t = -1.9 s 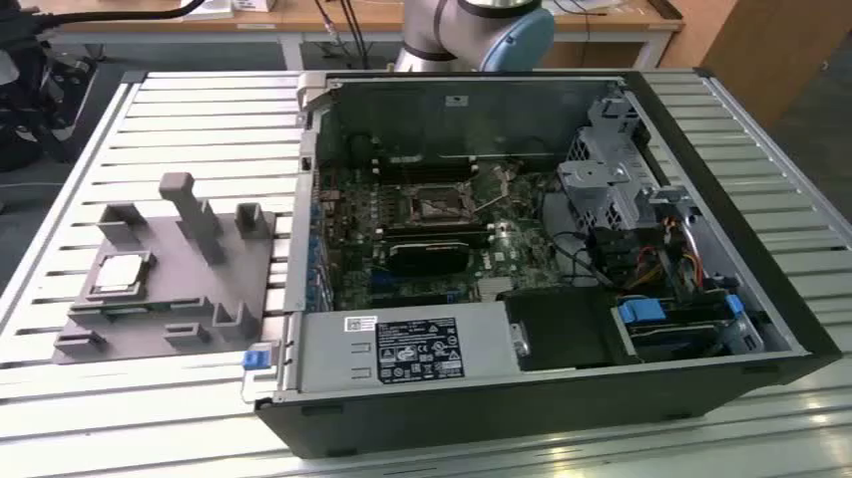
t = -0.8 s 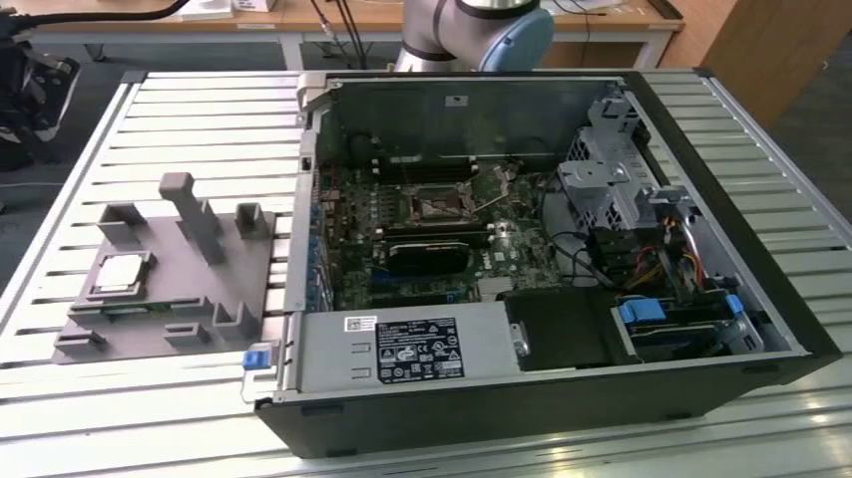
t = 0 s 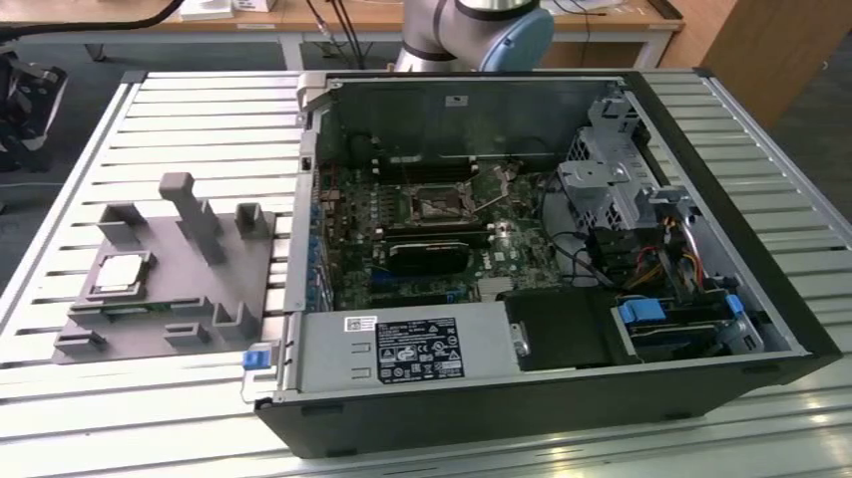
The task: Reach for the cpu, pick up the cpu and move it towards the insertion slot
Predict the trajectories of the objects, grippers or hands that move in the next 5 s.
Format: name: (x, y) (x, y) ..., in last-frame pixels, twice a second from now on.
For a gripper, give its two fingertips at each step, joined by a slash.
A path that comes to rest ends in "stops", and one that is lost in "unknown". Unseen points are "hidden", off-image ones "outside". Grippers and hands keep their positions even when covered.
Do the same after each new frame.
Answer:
gripper: (56, 167)/(55, 167) (62, 174)/(50, 175) (79, 180)/(43, 182) (93, 184)/(34, 187) (101, 189)/(33, 193) (105, 196)/(38, 200) (109, 202)/(44, 206) (111, 210)/(47, 214) (112, 216)/(48, 220) (115, 222)/(52, 226) (119, 227)/(57, 231)

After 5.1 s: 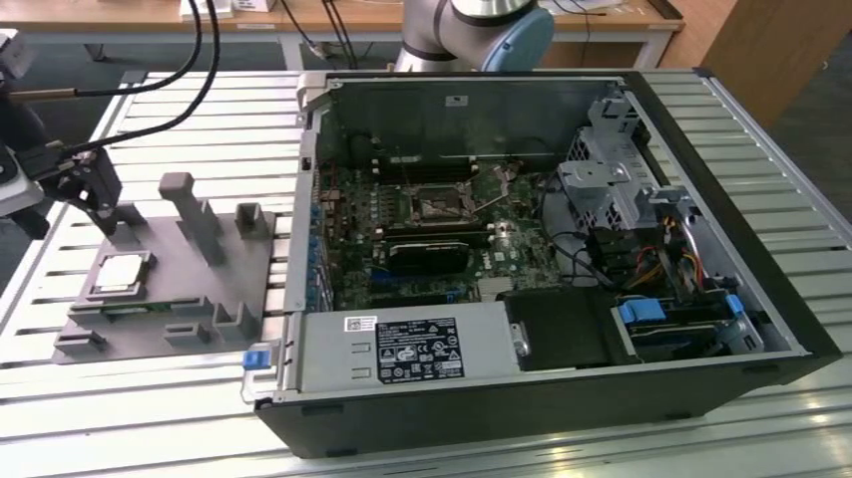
gripper: (120, 228)/(58, 233) (125, 231)/(57, 236) (127, 235)/(60, 239) (131, 240)/(65, 245) (134, 244)/(68, 248) (137, 248)/(73, 252) (141, 252)/(77, 257) (142, 256)/(79, 260) (144, 258)/(81, 263) (147, 262)/(85, 266) (149, 265)/(88, 270)

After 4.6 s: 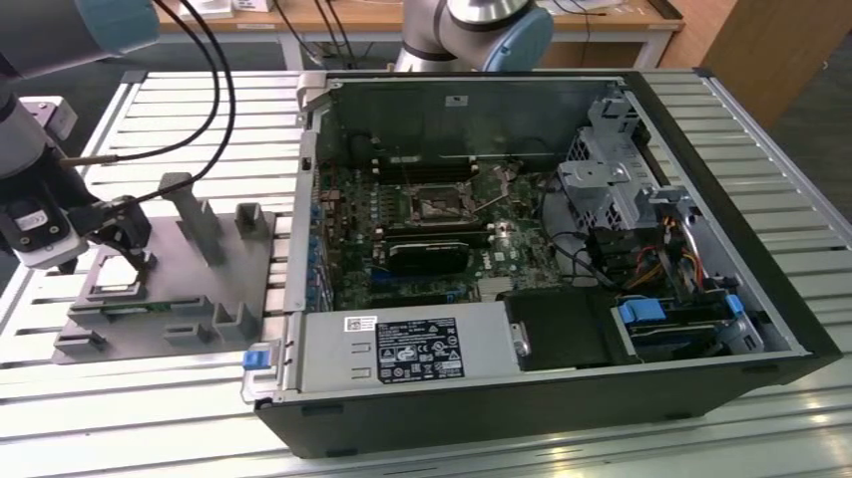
gripper: (147, 263)/(86, 267) (149, 266)/(89, 270) (151, 268)/(91, 273) (153, 270)/(93, 274) (155, 271)/(96, 274) (154, 272)/(99, 275) (153, 273)/(103, 275) stops

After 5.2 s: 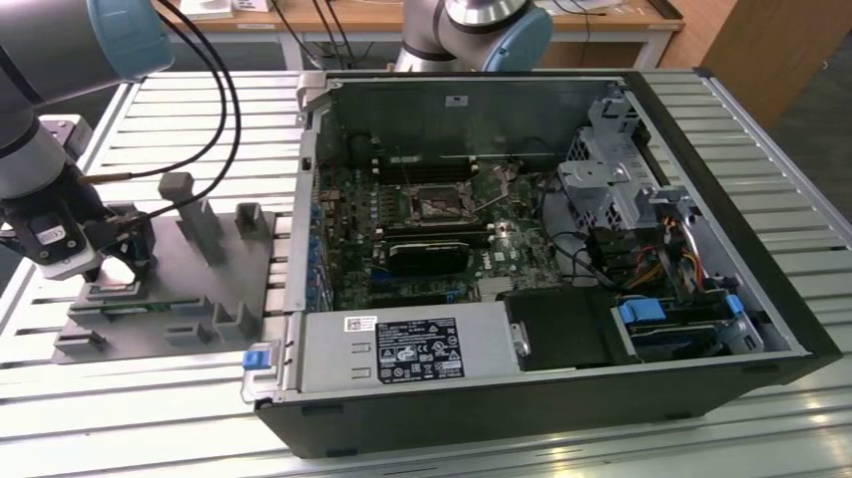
silver square CPU chip: (120, 272) (119, 272) (119, 272) (113, 266) (104, 256) (93, 246) (82, 233) (71, 221) (60, 208) (46, 195) (33, 180)
gripper: (152, 273)/(107, 275) (152, 271)/(107, 274) (150, 270)/(111, 273) (145, 265)/(106, 267) (139, 256)/(98, 259) (130, 246)/(88, 249) (121, 235)/(78, 238) (112, 223)/(67, 226) (102, 210)/(55, 213) (90, 196)/(41, 198) (79, 182)/(28, 184)

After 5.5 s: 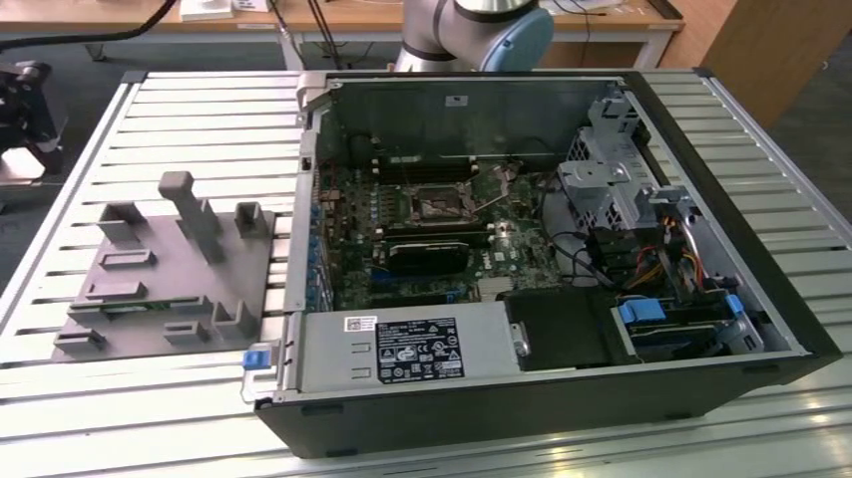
silver square CPU chip: (20, 165) (19, 159) (17, 153) (17, 148) (23, 146) (28, 143) (34, 141) (46, 139) (66, 139) (87, 139) (108, 138)
gripper: (66, 167)/(13, 169) (57, 154)/(1, 156) (58, 152)/(2, 154) (68, 152)/(13, 154) (80, 152)/(25, 154) (92, 152)/(38, 154) (88, 142)/(32, 144) (93, 141)/(37, 143) (108, 141)/(53, 143) (126, 141)/(71, 143) (152, 140)/(98, 142)

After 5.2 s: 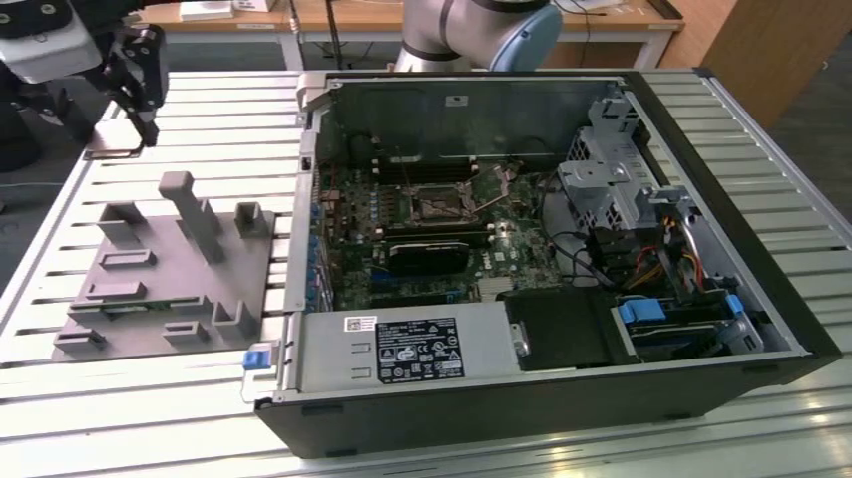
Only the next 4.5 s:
silver square CPU chip: (116, 138) (148, 136) (170, 134) (198, 133) (222, 132) (240, 131) (259, 130) (277, 129) (292, 128) (298, 127)
gripper: (163, 140)/(109, 141) (189, 138)/(137, 140) (215, 137)/(164, 139) (241, 136)/(190, 138) (266, 135)/(216, 137) (291, 135)/(242, 136) (308, 134)/(259, 135) (316, 133)/(267, 133) (326, 131)/(278, 132) (337, 131)/(290, 131)

